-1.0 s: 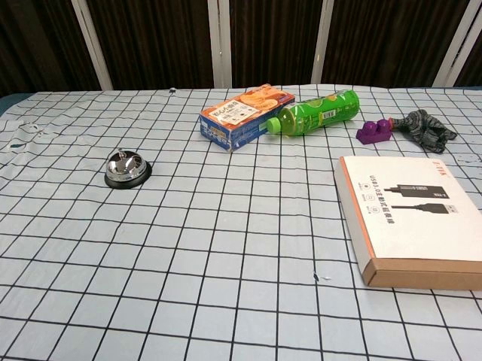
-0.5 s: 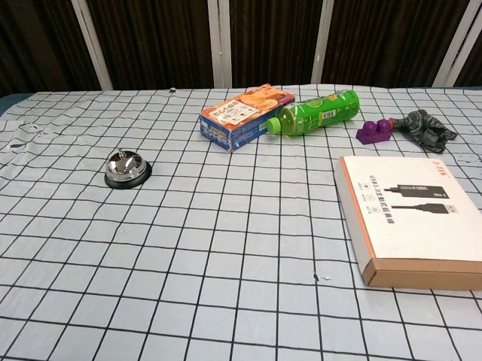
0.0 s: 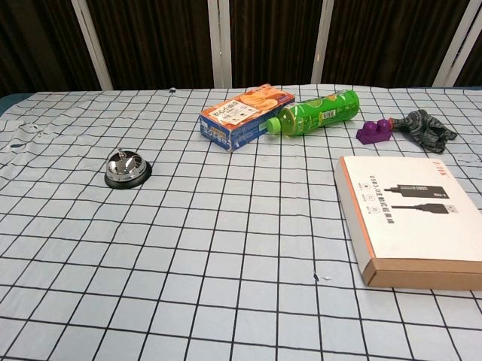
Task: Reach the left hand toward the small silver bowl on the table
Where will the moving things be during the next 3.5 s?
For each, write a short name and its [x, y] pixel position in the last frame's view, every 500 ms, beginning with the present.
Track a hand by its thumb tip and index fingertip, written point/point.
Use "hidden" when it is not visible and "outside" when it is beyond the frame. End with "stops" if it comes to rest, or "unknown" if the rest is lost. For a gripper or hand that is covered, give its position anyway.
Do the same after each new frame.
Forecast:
left hand: outside outside [62, 120]/[90, 86] [101, 151]/[131, 122] [125, 173]/[154, 145] [123, 170]/[154, 143] outside outside

